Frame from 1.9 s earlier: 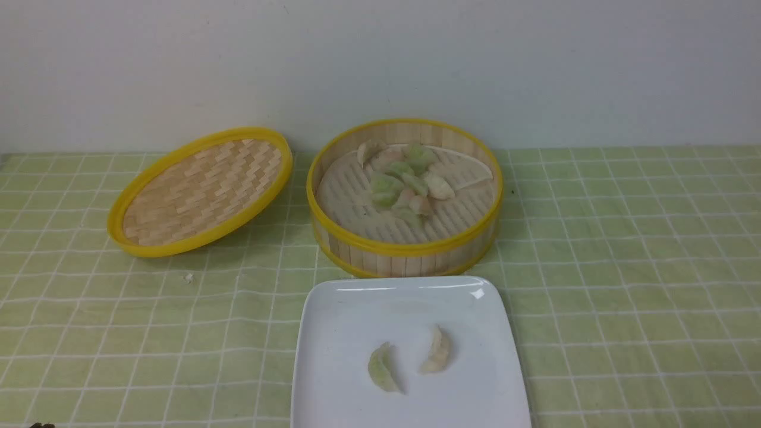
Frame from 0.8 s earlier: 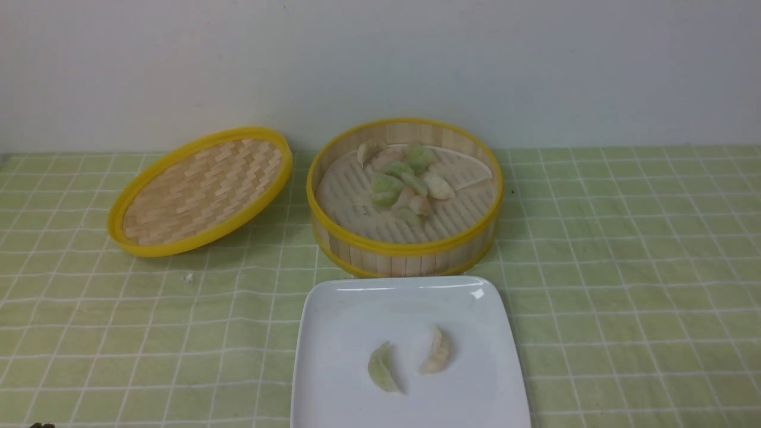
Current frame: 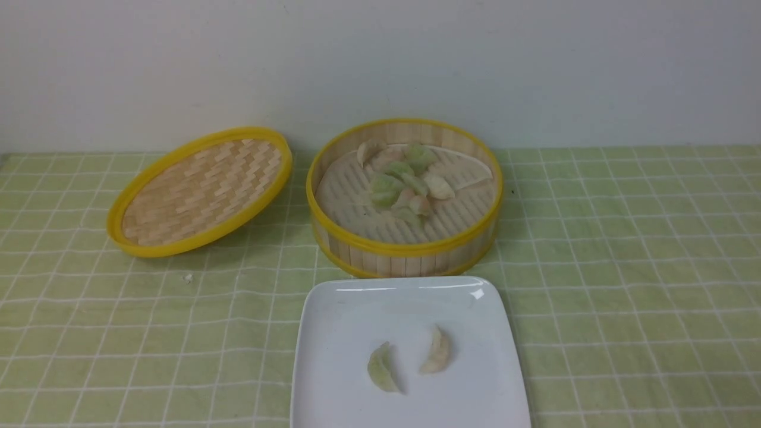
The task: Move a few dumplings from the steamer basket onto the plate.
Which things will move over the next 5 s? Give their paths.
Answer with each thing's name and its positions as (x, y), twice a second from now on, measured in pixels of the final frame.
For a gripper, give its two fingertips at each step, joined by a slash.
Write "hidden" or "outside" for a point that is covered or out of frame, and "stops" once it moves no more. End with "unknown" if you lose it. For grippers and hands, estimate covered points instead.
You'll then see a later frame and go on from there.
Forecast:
robot's left gripper: outside outside (201, 166)/(201, 166) (350, 154)/(350, 154) (366, 167)/(371, 170) (366, 186)/(383, 199) (373, 198)/(384, 206) (366, 164)/(366, 164) (371, 153)/(372, 155) (371, 191)/(390, 204) (382, 199)/(389, 204)

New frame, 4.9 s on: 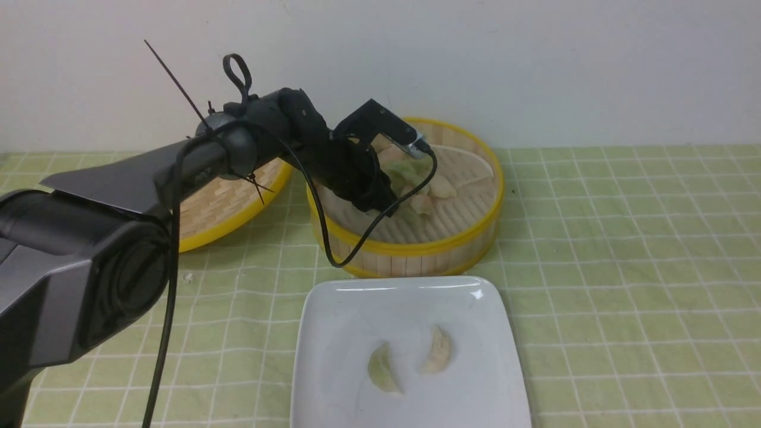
white dumpling: (439, 187) (439, 187) (439, 187) (439, 187) (439, 187) (439, 187) (439, 187) (439, 187) (438, 187) (438, 188) (457, 100)
robot's left gripper: (381, 197)/(391, 205) (367, 155)/(375, 161) (345, 142)/(354, 148) (343, 310)/(353, 316) (356, 308)/(375, 321) (341, 259)/(355, 267) (241, 215)/(241, 215) (125, 313)/(125, 313) (34, 320)/(34, 320) (25, 316)/(25, 316) (25, 316)/(25, 316)
robot's right gripper: outside outside outside outside outside outside (612, 125)/(612, 125) (468, 135)/(482, 131) (426, 192)/(450, 182) (430, 199)/(438, 195) (445, 90)/(454, 87)

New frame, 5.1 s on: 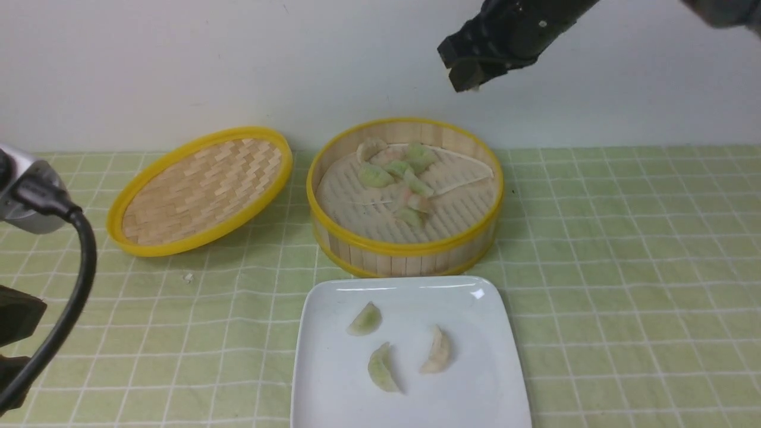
white dumpling: (461, 78) (470, 275) (472, 352) (472, 361) stops
pink dumpling: (420, 204) (420, 204) (420, 204) (420, 204) hidden hidden hidden (408, 309) (403, 305) stops
robot's left gripper: (25, 316)/(25, 316) (37, 294)/(37, 294) (38, 293)/(38, 293) (37, 294)/(37, 294) (32, 304)/(32, 304) (32, 304)/(32, 304) (33, 301)/(33, 301) (30, 289)/(30, 289) (27, 287)/(27, 287) (49, 243)/(49, 243) (72, 215)/(72, 215)
robot's right gripper: (452, 84)/(462, 81) (476, 308)/(484, 302) (451, 318)/(483, 298) (399, 175)/(433, 155) (396, 216)/(424, 204) (414, 192)/(425, 188) (435, 159)/(446, 155) (394, 317)/(404, 311) (385, 314)/(419, 294) (523, 164)/(527, 161) outside

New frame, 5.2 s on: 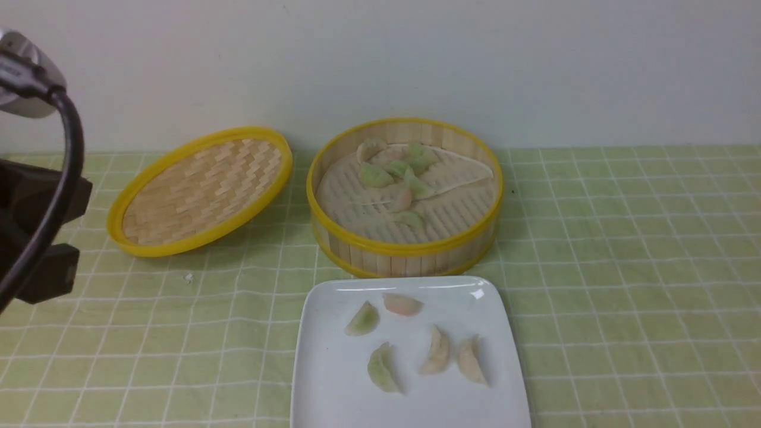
robot's left gripper: (79, 194)/(79, 194) (91, 179)/(91, 179) (89, 190)/(89, 190) (88, 193)/(88, 193) (4, 331)/(4, 331) outside stops

